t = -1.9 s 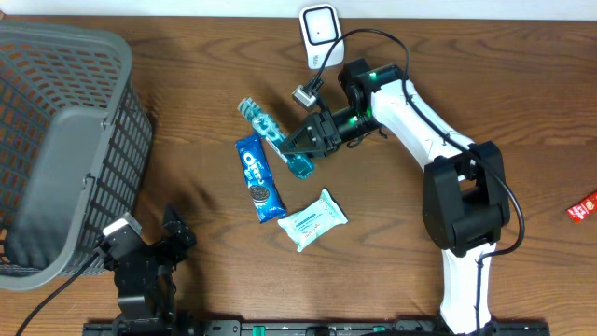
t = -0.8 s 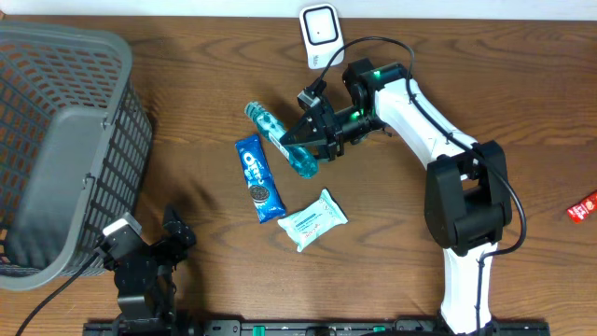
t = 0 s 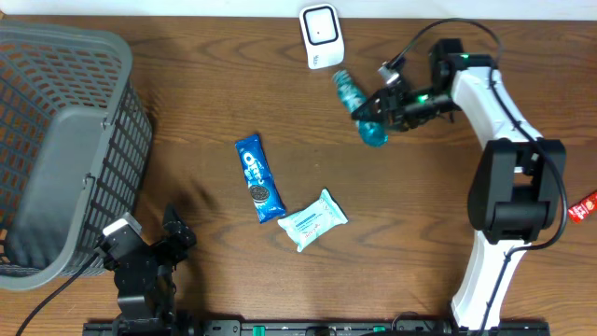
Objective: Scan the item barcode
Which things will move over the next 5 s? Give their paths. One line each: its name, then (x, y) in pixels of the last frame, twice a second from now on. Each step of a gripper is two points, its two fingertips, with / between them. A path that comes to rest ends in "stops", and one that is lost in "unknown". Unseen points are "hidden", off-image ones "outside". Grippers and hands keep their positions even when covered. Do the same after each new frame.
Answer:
teal mouthwash bottle: (360, 109) (375, 77) (341, 51) (332, 39) (337, 30) (345, 78) (360, 158) (362, 169) (362, 170) (364, 176) (354, 168)
robot's right gripper: (353, 115)/(364, 122) (370, 83)/(385, 91) (319, 58)/(341, 61) (323, 34)/(345, 38) (323, 22)/(346, 27) (354, 41)/(366, 44) (349, 91)/(386, 99) (321, 128)/(363, 140) (335, 162)/(358, 190) (345, 156)/(365, 186) (348, 161)/(370, 191)

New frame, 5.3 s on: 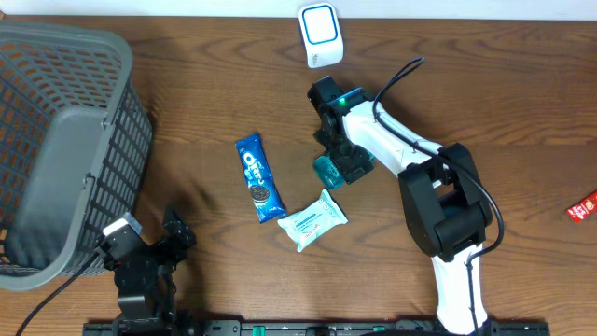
teal mouthwash bottle: (347, 162) (375, 160) (404, 157) (477, 158) (556, 161) (575, 162) (583, 162) stops
robot's right gripper: (331, 151)/(352, 181) (331, 157)/(347, 176) (378, 154)/(395, 172) (470, 145)/(484, 166) (564, 151)/(575, 177) (573, 101)/(594, 141) (406, 137)/(438, 177) (321, 186)/(354, 220) (307, 200)/(338, 233) (302, 224)/(324, 244) (304, 232)/(321, 240)

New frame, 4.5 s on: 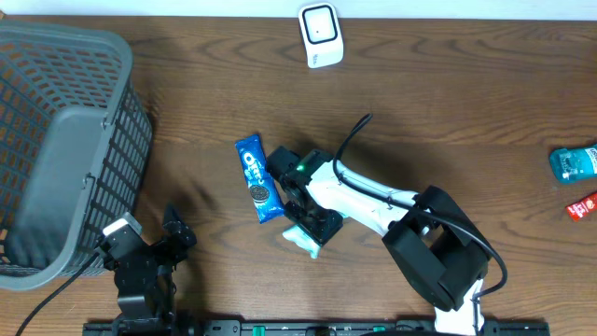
pale mint wipes packet: (315, 225) (302, 218) (293, 214) (290, 214) (291, 214) (294, 215) (281, 215) (252, 174) (219, 157) (205, 151) (207, 148)
blue Oreo packet: (259, 178) (259, 178) (257, 178) (256, 178) (255, 177) (252, 171) (250, 170) (244, 171) stops
robot's right gripper: (303, 225)/(322, 242) (304, 232)/(321, 240) (281, 187)/(291, 196) (283, 215)/(323, 219) (274, 217)/(316, 222) (290, 213)/(304, 215) (268, 217)/(278, 219) (249, 164)/(248, 162) (218, 167)/(211, 156) (203, 163)/(198, 149) (198, 156)/(192, 144)

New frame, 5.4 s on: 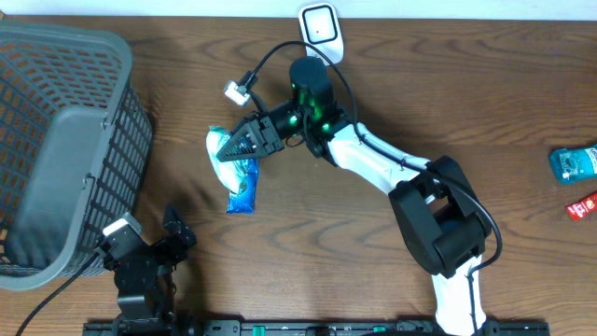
pale mint wipes packet: (227, 160) (248, 154) (273, 135) (286, 83) (298, 30) (296, 36) (293, 43) (332, 48) (417, 53) (502, 58) (560, 134)
robot's right gripper: (220, 158)/(219, 157) (241, 149)/(247, 152) (278, 113)/(286, 117) (301, 26)/(305, 35) (300, 21)/(301, 30) (294, 31)/(294, 40) (289, 39)/(288, 48) (312, 31)/(311, 40) (332, 21)/(331, 31) (526, 46)/(529, 58) (574, 126)/(576, 135)

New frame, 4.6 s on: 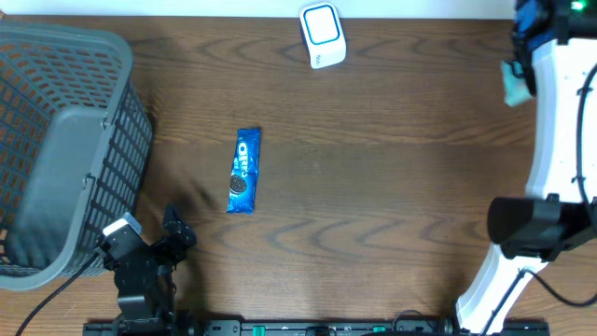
pale mint wipes packet: (530, 80) (558, 134) (553, 131) stops
robot's right gripper: (554, 68)/(558, 80) (568, 128)/(570, 137) (549, 83)/(559, 99) (553, 123)/(553, 123) (548, 140)/(548, 140) (563, 103)/(563, 103) (556, 134)/(556, 134) (540, 118)/(553, 135) (388, 90)/(422, 117) (249, 146)/(287, 149) (231, 167)/(272, 162)

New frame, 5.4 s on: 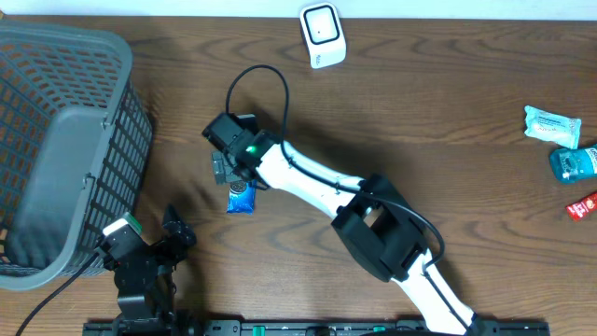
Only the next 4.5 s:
blue Oreo packet: (244, 171) (244, 171) (246, 169) (254, 179) (254, 205) (257, 217) (260, 218) (271, 208) (298, 178) (334, 126)
robot's right gripper: (224, 169)/(264, 162) (232, 180)/(265, 173) (242, 169)/(252, 168) (248, 187)/(248, 187) (235, 208)/(235, 208) (242, 218)/(242, 218) (242, 217)/(242, 218) (250, 220)/(250, 220) (289, 183)/(289, 183) (336, 117)/(337, 117)

